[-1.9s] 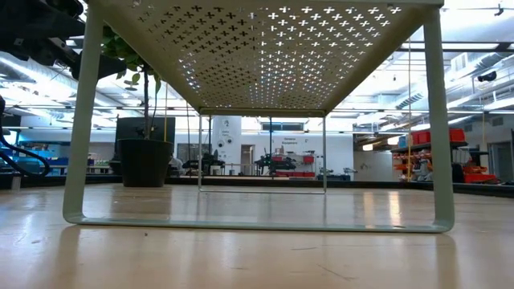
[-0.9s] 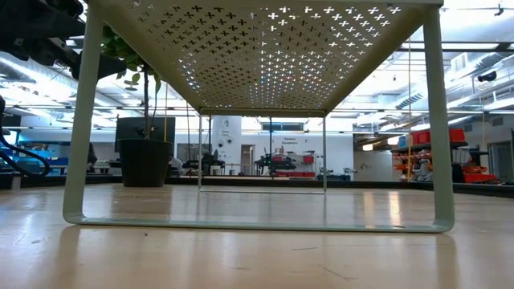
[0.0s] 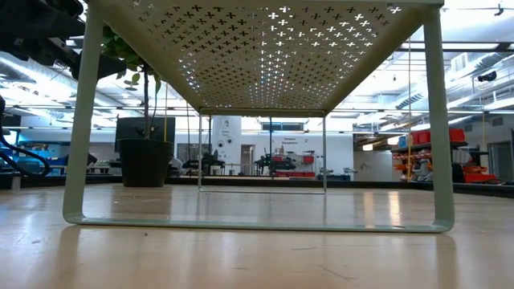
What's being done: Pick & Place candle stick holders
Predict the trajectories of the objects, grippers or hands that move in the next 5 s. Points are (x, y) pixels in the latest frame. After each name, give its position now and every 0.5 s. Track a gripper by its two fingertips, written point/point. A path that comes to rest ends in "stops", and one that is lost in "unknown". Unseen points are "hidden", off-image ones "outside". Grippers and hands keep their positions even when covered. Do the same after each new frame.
robot's right gripper: (285, 20)/(285, 20) (281, 23)/(284, 25) (279, 24)/(284, 29) (277, 15)/(293, 30) (300, 10)/(317, 33) outside/(454, 28) outside outside outside outside outside

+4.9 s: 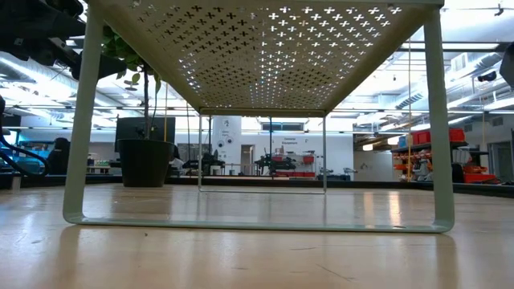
brown candle stick holder: hidden hidden (508, 44) hidden hidden hidden (320, 27) (319, 29) (317, 32) stops

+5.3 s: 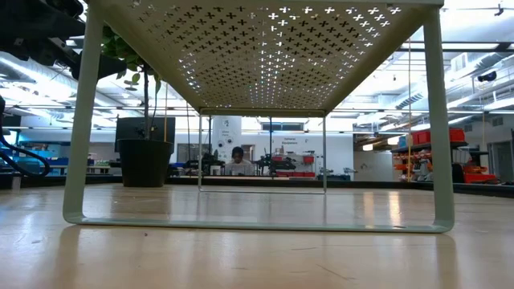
robot's left gripper: (124, 68)/(88, 32) (124, 68)/(88, 32) (124, 68)/(88, 32) (124, 68)/(88, 32) (124, 69)/(86, 32) (126, 70)/(90, 34) (131, 80)/(99, 46) (137, 67)/(107, 30) stops
robot's right gripper: outside outside outside outside/(401, 30) (396, 55)/(394, 82) (391, 56)/(392, 83) stops

